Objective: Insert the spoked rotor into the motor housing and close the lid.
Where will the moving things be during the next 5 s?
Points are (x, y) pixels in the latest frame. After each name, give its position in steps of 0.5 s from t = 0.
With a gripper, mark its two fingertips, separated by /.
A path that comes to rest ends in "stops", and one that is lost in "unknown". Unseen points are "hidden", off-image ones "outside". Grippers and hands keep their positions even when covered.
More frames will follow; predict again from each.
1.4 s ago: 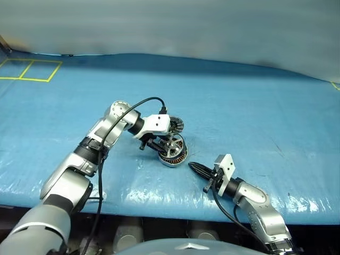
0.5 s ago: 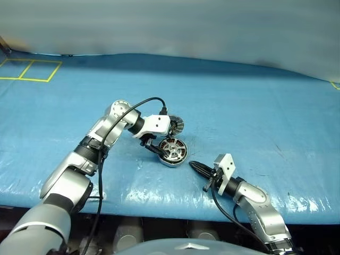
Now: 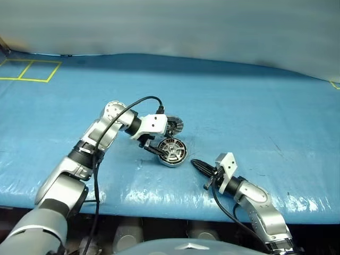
round silver lid: (169, 125) (169, 126) (169, 126) (169, 127) (167, 127) (166, 128) (169, 147) (169, 152) stops
left gripper: (173, 137)/(167, 155) (164, 141)/(164, 158) (155, 145)/(160, 161) (151, 145)/(159, 160) (148, 143)/(157, 157) (143, 144)/(152, 157) (138, 145)/(148, 157) (138, 144)/(149, 156) (140, 144)/(150, 157) stops
right gripper: (191, 160)/(192, 159) (184, 154)/(185, 153) (177, 148)/(178, 146) (176, 143)/(177, 141) (185, 132)/(187, 130) (167, 115)/(169, 113) (166, 139)/(168, 137) (164, 151)/(168, 144) (160, 155)/(168, 141) stops

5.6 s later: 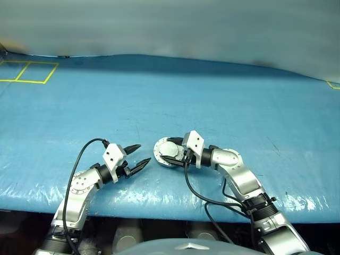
round motor housing: (169, 154) (170, 153) (170, 151) (170, 150) (170, 149) (169, 149) (169, 149) (168, 148) (169, 148) (168, 147) (168, 145)
round silver lid: (169, 151) (170, 150) (169, 148) (170, 147) (169, 147) (169, 147) (169, 147) (168, 146) (169, 145) (168, 145) (168, 141)
right gripper: (159, 156)/(166, 139) (161, 154)/(168, 138) (160, 152)/(168, 137) (162, 152)/(169, 136) (160, 151)/(168, 135) (160, 151)/(168, 135) (160, 151)/(167, 135) (159, 151)/(166, 135) (160, 149)/(167, 134) (159, 149)/(166, 133) (158, 145)/(167, 131)

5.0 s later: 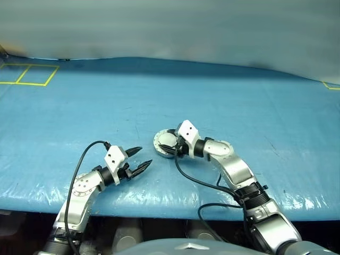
left gripper: (142, 147)/(152, 160) (142, 147)/(152, 160) (142, 148)/(152, 160) (142, 148)/(152, 161) (142, 149)/(152, 161) (144, 143)/(151, 152) (151, 136)/(153, 138) (159, 139)/(161, 140) (162, 140)/(163, 141) stops
right gripper: (158, 145)/(167, 131) (159, 143)/(169, 130) (159, 143)/(168, 130) (159, 143)/(168, 130) (159, 144)/(168, 130) (159, 144)/(168, 131) (159, 144)/(168, 131) (161, 145)/(171, 131) (169, 141)/(179, 132) (179, 136)/(184, 139) (181, 139)/(185, 145)

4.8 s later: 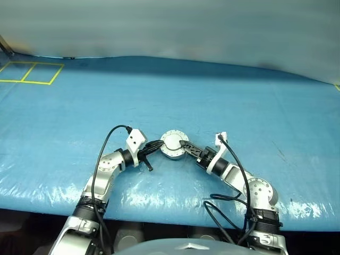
round motor housing: (174, 146) (175, 142) (177, 132) (171, 126) (158, 132) (141, 126) (123, 121) (108, 122) (105, 121) stops
round silver lid: (174, 143) (175, 139) (177, 128) (171, 123) (158, 131) (141, 124) (123, 120) (108, 120) (105, 119) stops
left gripper: (163, 140)/(164, 142) (162, 137)/(163, 139) (161, 133)/(161, 135) (164, 128)/(162, 134) (167, 123)/(164, 133) (147, 116)/(145, 126) (127, 111)/(125, 121) (102, 109)/(106, 120) (85, 97)/(102, 98) (126, 111)/(144, 119) (160, 131)/(173, 149)
right gripper: (180, 141)/(183, 146) (184, 137)/(187, 143) (188, 127)/(190, 135) (183, 122)/(185, 132) (175, 129)/(178, 139) (180, 124)/(183, 133) (184, 121)/(187, 129) (185, 123)/(187, 130) (186, 121)/(195, 124) (194, 129)/(209, 124) (198, 135)/(215, 126)

